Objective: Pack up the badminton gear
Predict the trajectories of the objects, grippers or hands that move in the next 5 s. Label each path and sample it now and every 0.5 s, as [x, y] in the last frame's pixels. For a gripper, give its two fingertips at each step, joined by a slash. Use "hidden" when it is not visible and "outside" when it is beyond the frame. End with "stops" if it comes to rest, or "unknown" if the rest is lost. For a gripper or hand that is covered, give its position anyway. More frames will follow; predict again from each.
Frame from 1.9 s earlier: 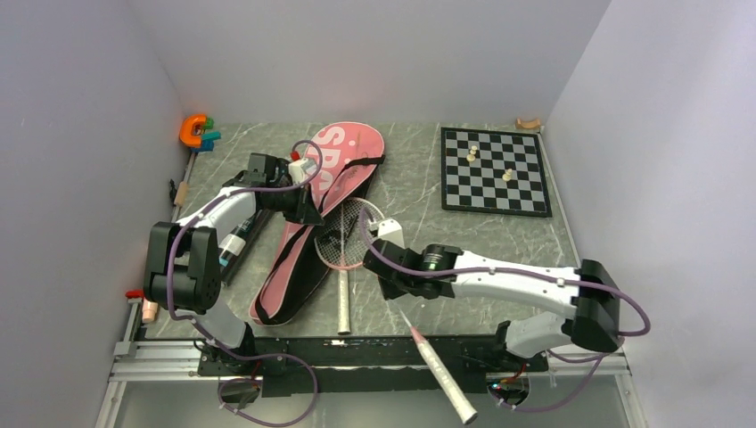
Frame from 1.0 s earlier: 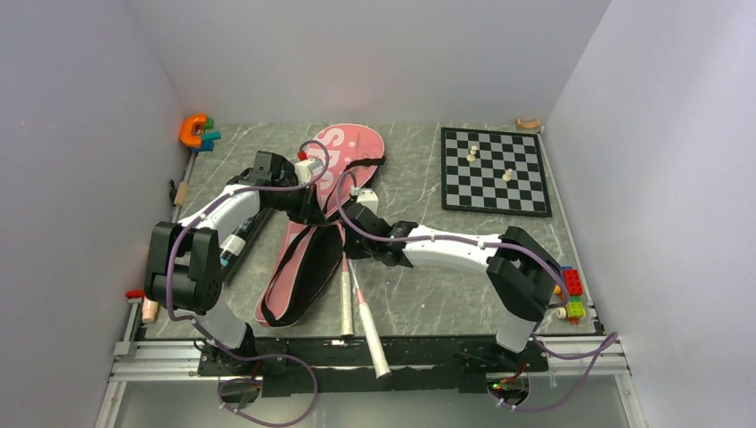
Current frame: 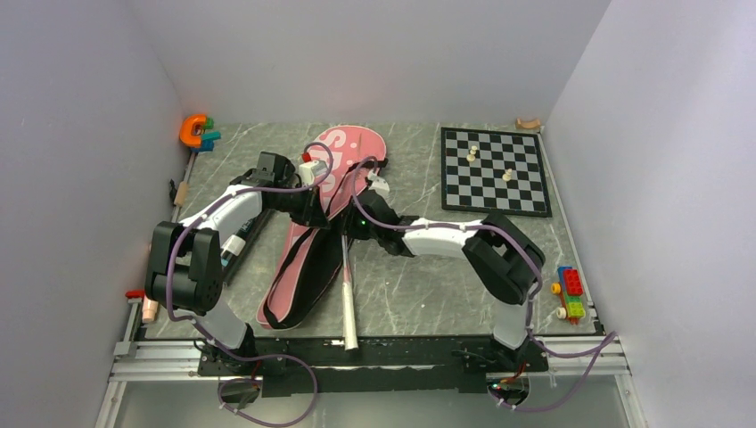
pink racket bag: [325, 221] [325, 221] [325, 221] [325, 221] [328, 222] [337, 224] [346, 226] [350, 231] [347, 229] [351, 231] [352, 234]
robot's left gripper: [331, 226]/[331, 226] [330, 225]/[330, 225] [330, 225]/[330, 225] [329, 225]/[329, 225] [328, 225]/[328, 225] [333, 230]/[334, 231] [336, 232]/[340, 236] [344, 238]/[353, 251] [342, 227]/[356, 246] [347, 230]/[361, 251] [348, 242]/[348, 242]
robot's right gripper: [338, 224]/[346, 226] [348, 201]/[365, 206] [365, 224]/[380, 232] [354, 215]/[365, 221] [346, 228]/[348, 229] [353, 215]/[353, 216] [357, 216]/[357, 217] [358, 218]/[359, 218] [354, 214]/[354, 214] stops

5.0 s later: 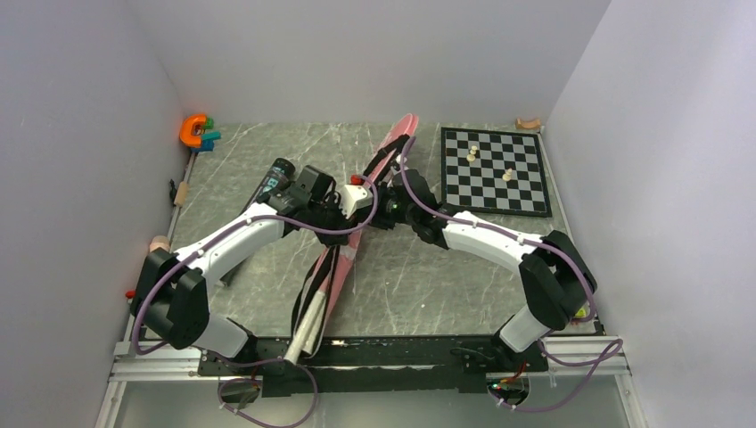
pink racket bag: [352, 234] [354, 238] [355, 240] [357, 240] [358, 240] [358, 240] [357, 240] [355, 240] [350, 238] [350, 227] [344, 217]
white-handled badminton racket: [348, 239] [348, 242] [347, 244] [348, 244] [348, 244] [348, 244] [348, 243] [346, 243] [343, 241] [343, 230] [340, 221]
white-handled badminton racket: [356, 235] [356, 240] [356, 242] [357, 242] [358, 242] [358, 242] [357, 242] [355, 241] [352, 238] [352, 227] [346, 216]
robot's left gripper: [347, 242]/[347, 242] [345, 240]/[346, 240] [344, 244]/[344, 245] [346, 245]/[346, 245] [346, 246]/[346, 246] [347, 246]/[347, 246] [346, 247]/[346, 247] [346, 247]/[346, 247] [342, 243]/[342, 244] [344, 232]/[344, 232] [339, 218]/[339, 218]
robot's right gripper: [352, 216]/[353, 217] [393, 169]/[406, 177] [415, 167]/[427, 175] [416, 171]/[426, 178] [415, 169]/[419, 172] [418, 170]/[418, 170] [410, 177]/[411, 177] [380, 196]/[380, 196] [353, 224]/[353, 224] [350, 219]/[362, 221] [364, 208]/[386, 208]

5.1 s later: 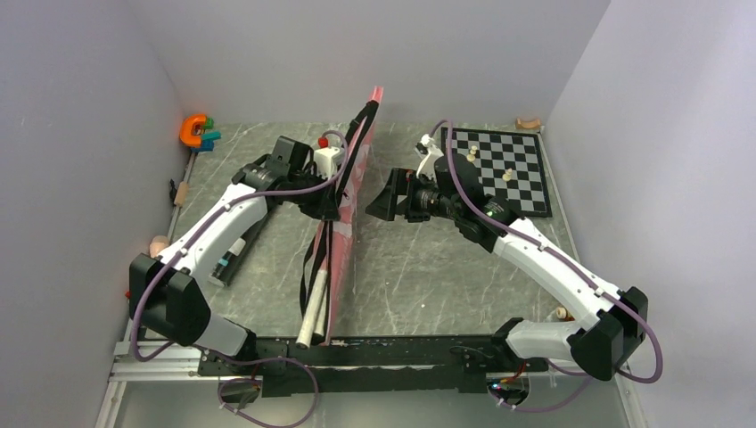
pink racket bag: [343, 215] [346, 218] [351, 211] [351, 210] [351, 211] [355, 216] [363, 224] stops
white-handled badminton racket: [339, 219] [344, 220] [351, 213] [351, 213] [354, 215] [364, 221] [374, 228] stops
white-handled badminton racket: [345, 214] [351, 215] [355, 207] [356, 207] [356, 210] [361, 219] [371, 227] stops
robot's left gripper: [339, 217]/[339, 217] [344, 217]/[344, 217] [350, 211]/[350, 211] [351, 210]/[351, 210] [350, 211]/[350, 211] [333, 184]/[344, 189] [312, 166]/[321, 182] [306, 151]/[312, 187] [329, 170]/[320, 207] [341, 184]/[326, 209] [332, 196]/[332, 196]
robot's right gripper: [367, 209]/[392, 210] [359, 213]/[390, 209] [333, 246]/[366, 230] [325, 237]/[355, 224] [340, 233]/[344, 231] [372, 244]/[373, 244] [382, 243]/[383, 243] [384, 240]/[384, 239] [380, 246]/[380, 245] stops

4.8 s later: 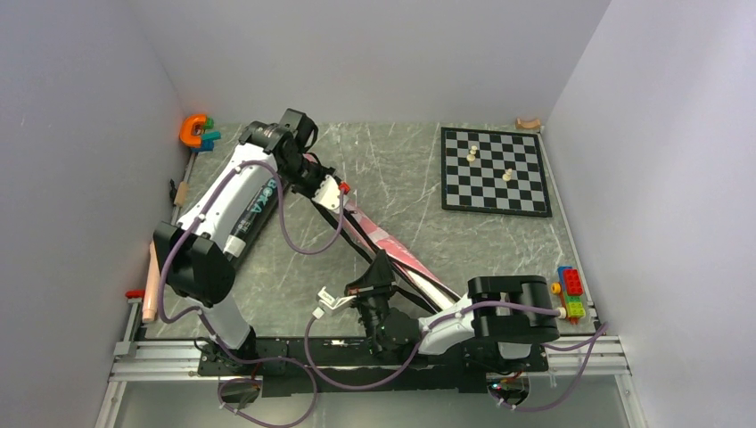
pink racket bag: [366, 227] [364, 220] [362, 210] [363, 210] [365, 215] stops
white-handled badminton racket: [372, 231] [369, 223] [369, 211] [372, 211] stops
white-handled badminton racket: [372, 228] [369, 220] [368, 210] [369, 210] stops
robot's right gripper: [378, 250]/[378, 250] [373, 239]/[388, 229] [400, 170]/[435, 163] [381, 191]/[403, 189] [361, 191]/[378, 192] [360, 193]/[370, 194] [360, 198]/[366, 198] [365, 196]/[365, 196] [388, 205]/[388, 205] [417, 225]/[417, 225] [414, 226]/[434, 226]

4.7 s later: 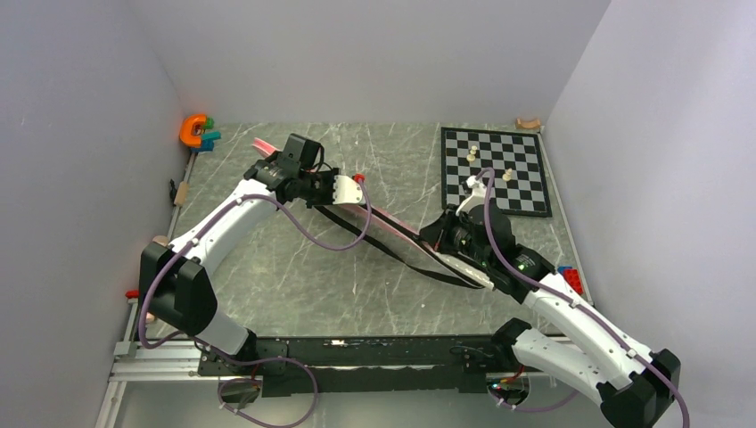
pink racket bag: [366, 215] [366, 216] [365, 217] [364, 218] [363, 223] [363, 241] [360, 243] [360, 245] [361, 245] [351, 233] [346, 213]
white-handled badminton racket: [374, 215] [374, 216] [373, 217] [372, 218] [372, 222] [370, 240] [370, 242] [370, 243] [371, 245] [361, 233] [357, 210]
white-handled badminton racket: [372, 214] [372, 215] [371, 216] [370, 217] [369, 221] [367, 239] [367, 241] [367, 242] [368, 243] [358, 233] [352, 211]
robot's left gripper: [336, 194]/[336, 194] [334, 196]/[334, 196] [334, 197]/[334, 197] [333, 195]/[333, 195] [339, 186]/[338, 202] [361, 193]/[349, 228] [374, 228]/[357, 260] [384, 231]/[373, 252] [378, 246]/[377, 247] [373, 237]/[373, 237] [376, 212]/[375, 212]
robot's right gripper: [422, 230]/[424, 230] [403, 218]/[433, 214] [386, 241]/[407, 227] [394, 235]/[403, 229] [399, 234]/[399, 234] [389, 253]/[389, 252] [389, 251]/[389, 251] [386, 250]/[386, 249] [387, 248]/[387, 248] [415, 215]/[426, 210] [480, 152]/[481, 152]

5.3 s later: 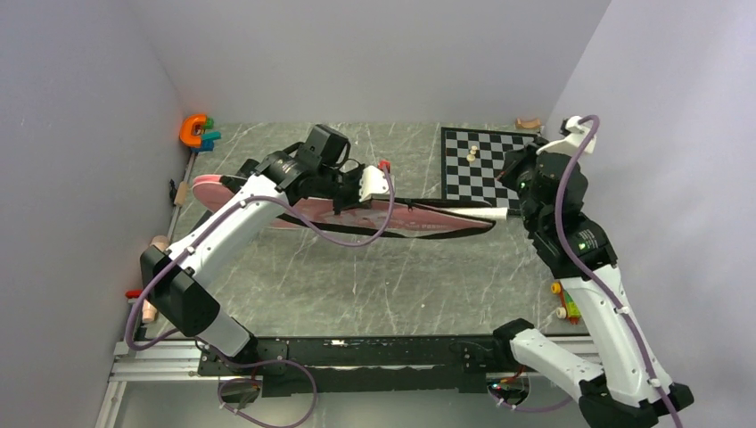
white-handled badminton racket: [352, 206] [347, 199] [345, 201] [345, 202] [344, 207] [343, 208] [343, 209] stops
robot's right gripper: [511, 152]/[511, 152] [539, 177]/[539, 177] [509, 186]/[509, 186] [517, 182]/[517, 182] [506, 184]/[506, 184] [498, 184]/[498, 184] [501, 178]/[501, 178] [500, 183]/[500, 183] [494, 186]/[495, 186] [473, 190]/[473, 190] [480, 178]/[484, 181]

